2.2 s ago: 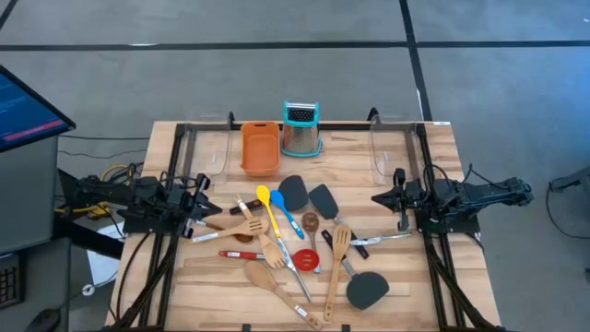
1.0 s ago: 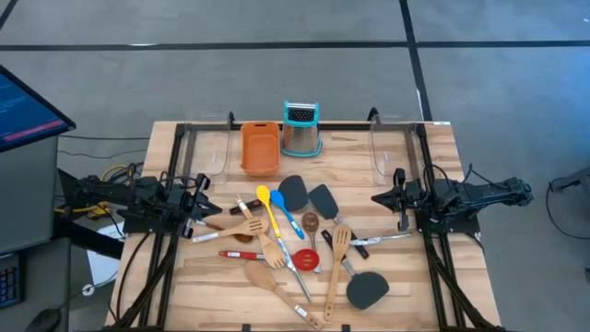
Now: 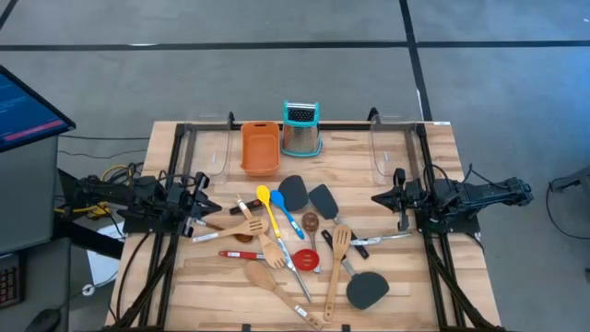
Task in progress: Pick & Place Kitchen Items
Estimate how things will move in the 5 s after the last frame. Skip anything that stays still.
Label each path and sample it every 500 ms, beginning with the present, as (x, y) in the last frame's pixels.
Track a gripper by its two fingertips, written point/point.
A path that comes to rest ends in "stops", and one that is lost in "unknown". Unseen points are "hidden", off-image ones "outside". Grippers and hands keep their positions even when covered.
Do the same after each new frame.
robot's right gripper: (371, 198)/(371, 198) (371, 198)/(371, 198) (371, 198)/(371, 198) (371, 198)/(371, 198) (371, 198)/(371, 198) (371, 198)/(371, 198) (374, 193)/(374, 193) (384, 184)/(384, 184) (380, 185)/(380, 185) (379, 185)/(379, 185) (381, 190)/(381, 190)

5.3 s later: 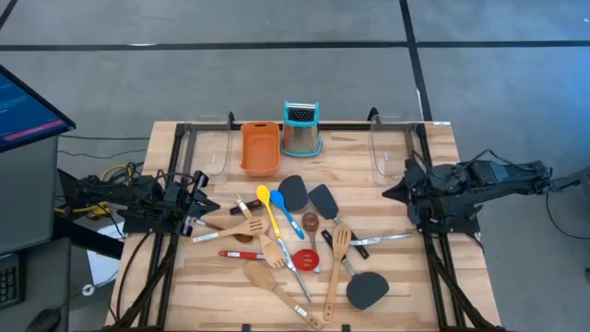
robot's right gripper: (382, 196)/(382, 196) (376, 205)/(376, 205) (378, 210)/(378, 210) (378, 219)/(378, 219) (386, 238)/(386, 238) (388, 241)/(388, 241) (386, 238)/(388, 233) (386, 241)/(389, 229) (387, 240)/(392, 228) (384, 242)/(387, 230) (383, 242)/(384, 236)

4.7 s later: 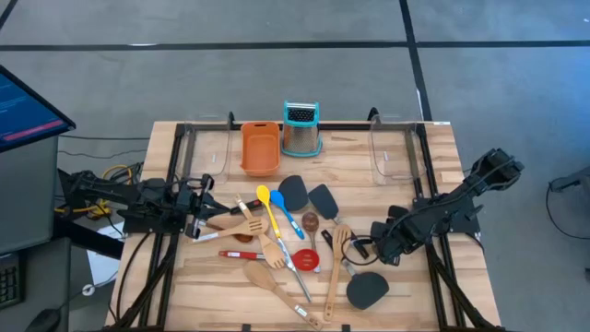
silver table knife: (381, 239) (381, 239) (381, 240) (388, 235) (374, 212) (374, 198) (362, 198) (340, 193) (332, 184) (321, 181) (312, 181)
robot's left gripper: (230, 211)/(230, 211) (230, 211)/(230, 211) (230, 211)/(230, 211) (229, 211)/(229, 211) (229, 210)/(229, 210) (229, 210)/(229, 210) (228, 210)/(228, 210) (235, 204)/(235, 204) (249, 184)/(249, 184) (271, 184)/(271, 184) (295, 190)/(295, 190)
robot's right gripper: (384, 242)/(386, 232) (383, 241)/(383, 238) (384, 244)/(384, 242) (401, 235)/(401, 233) (373, 212)/(374, 210) (365, 192)/(366, 189) (354, 192)/(356, 190) (334, 190)/(335, 187) (327, 178)/(328, 176) (317, 177)/(317, 175) (306, 179)/(307, 176)

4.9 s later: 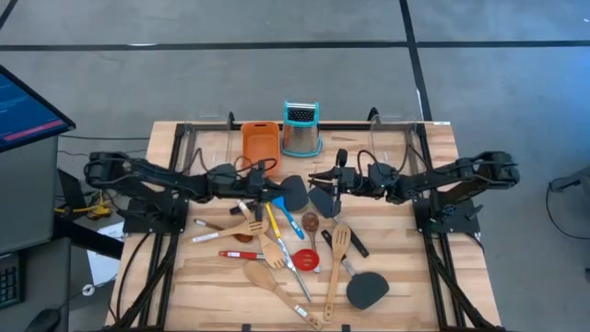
silver table knife: (313, 181) (311, 181) (311, 181) (311, 181) (311, 181) (310, 182) (310, 184) (310, 184) (311, 184) (297, 170) (282, 157)
robot's left gripper: (291, 191)/(291, 191) (300, 186)/(300, 186) (301, 181)/(302, 189) (309, 182)/(310, 192) (319, 183)/(319, 193) (318, 184)/(319, 193) (318, 187)/(319, 190) (318, 188)/(319, 189) (318, 190)/(318, 190) (318, 189)/(318, 190) (309, 183)/(309, 183)
robot's right gripper: (307, 179)/(308, 176) (307, 179)/(307, 176) (306, 180)/(307, 178) (306, 180)/(307, 177) (306, 180)/(307, 178) (306, 180)/(307, 178) (306, 181)/(307, 179) (306, 181)/(307, 178) (306, 182)/(307, 175) (311, 184)/(311, 176) (323, 186)/(323, 184)

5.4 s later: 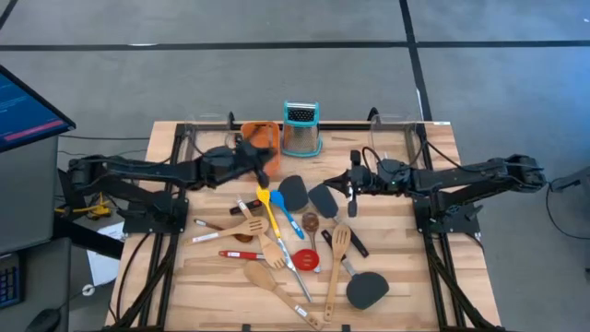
silver table knife: (271, 147) (259, 128) (257, 125) (257, 127) (261, 134) (262, 139) (265, 142) stops
robot's left gripper: (275, 148)/(275, 149) (265, 140)/(265, 140) (260, 140)/(260, 140) (260, 145)/(260, 145) (262, 151)/(262, 151) (259, 155)/(260, 155) (258, 154)/(261, 155) (270, 142)/(272, 144) (275, 138)/(275, 138) (261, 170)/(261, 170) (255, 190)/(255, 190)

